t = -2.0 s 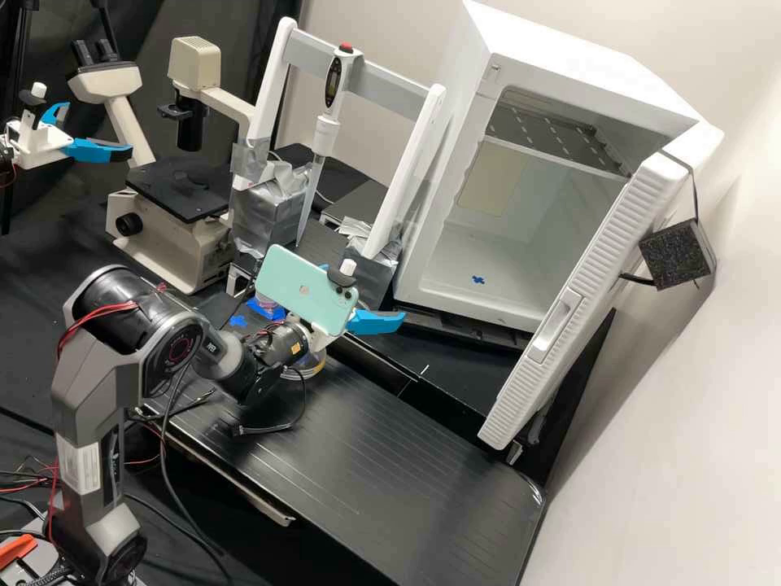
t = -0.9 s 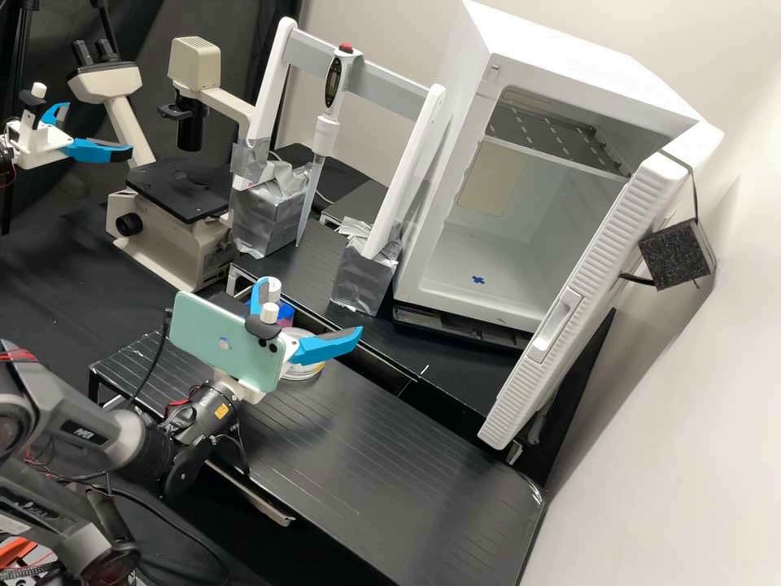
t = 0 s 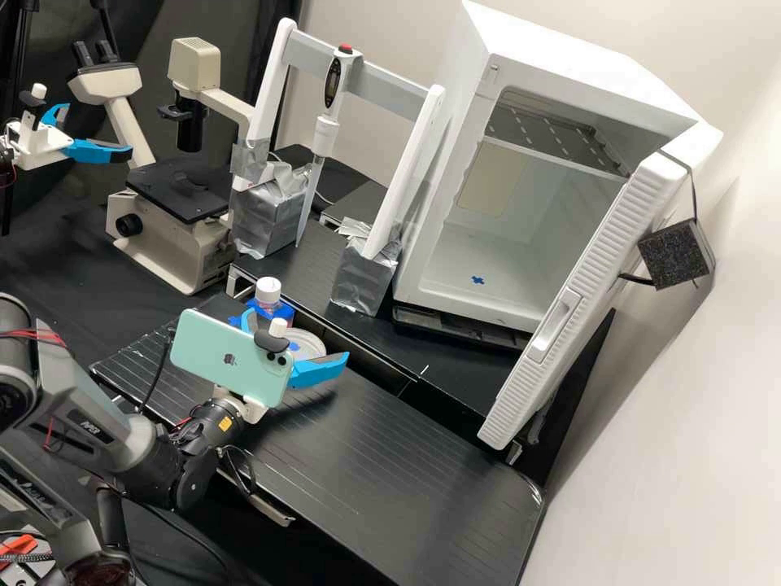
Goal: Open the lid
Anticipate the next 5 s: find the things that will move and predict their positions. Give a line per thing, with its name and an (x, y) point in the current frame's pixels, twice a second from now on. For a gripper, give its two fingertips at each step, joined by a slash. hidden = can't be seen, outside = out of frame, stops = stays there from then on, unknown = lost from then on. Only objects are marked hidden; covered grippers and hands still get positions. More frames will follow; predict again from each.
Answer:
robot's right gripper: (345, 358)/(274, 322) (345, 364)/(274, 328) (331, 356)/(289, 335) (328, 356)/(287, 336) (329, 357)/(287, 336) (330, 358)/(288, 337) (344, 365)/(304, 340) (327, 355)/(286, 334) (346, 366)/(306, 342) (345, 363)/(305, 339) (349, 373)/(281, 334)

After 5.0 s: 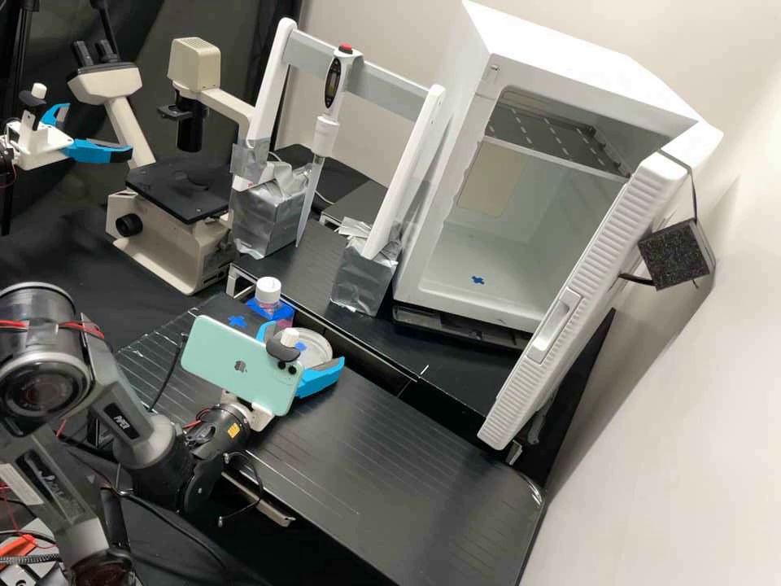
clear petri dish lid: (300, 352) (303, 353) (303, 353) (303, 353) (303, 353) (305, 352) (305, 348) (325, 344) (373, 381) (375, 392) (377, 404)
robot's right gripper: (349, 373)/(281, 334) (354, 376)/(286, 336) (354, 373)/(285, 333) (339, 362)/(299, 338) (339, 363)/(299, 339) (339, 363)/(298, 339) (339, 357)/(298, 333) (357, 355)/(317, 326) (410, 413)/(378, 372) (419, 439)/(363, 375) (415, 435)/(359, 372)

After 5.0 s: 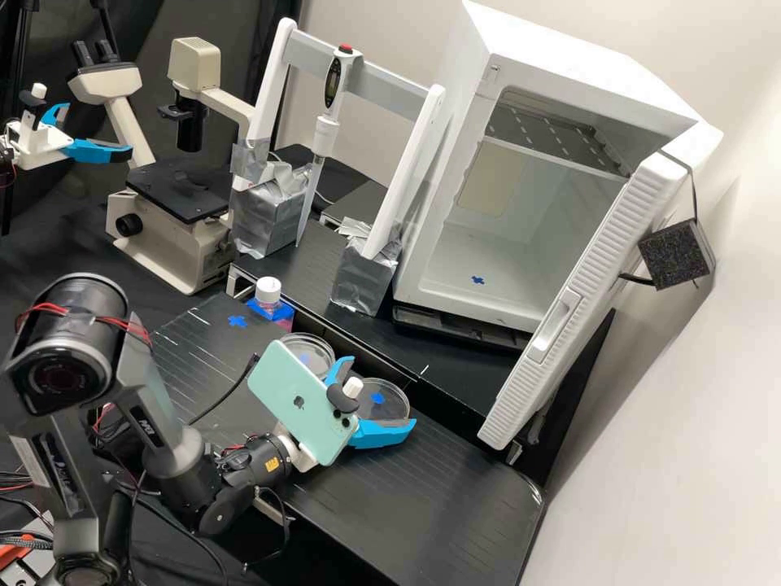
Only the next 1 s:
robot's right gripper: (415, 435)/(359, 372) (371, 333)/(299, 280) (362, 324)/(294, 275)

